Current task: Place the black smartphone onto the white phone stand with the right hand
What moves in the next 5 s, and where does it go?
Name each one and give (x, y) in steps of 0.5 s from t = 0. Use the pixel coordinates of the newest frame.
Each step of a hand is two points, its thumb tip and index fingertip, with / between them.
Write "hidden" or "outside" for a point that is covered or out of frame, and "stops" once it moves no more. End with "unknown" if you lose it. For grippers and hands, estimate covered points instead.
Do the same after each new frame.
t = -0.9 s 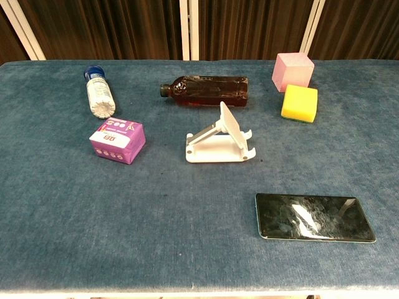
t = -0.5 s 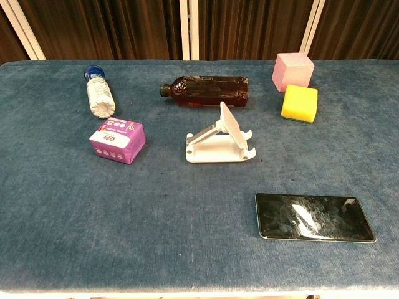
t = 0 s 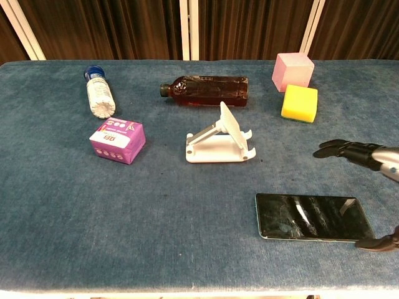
black smartphone: (312, 217) (312, 217) (312, 217) (301, 213) (291, 205) (281, 132) (249, 84) (228, 92) (224, 100) (225, 105) (227, 111)
right robot hand: (356, 244)/(314, 155) (304, 249)/(271, 181) (304, 247)/(277, 194) (292, 240)/(269, 187) (283, 232)/(259, 179) (275, 157)/(255, 100) (243, 103)/(229, 52) (221, 108)/(213, 64) (216, 114)/(208, 72) (218, 119)/(209, 77) (223, 124)/(217, 68)

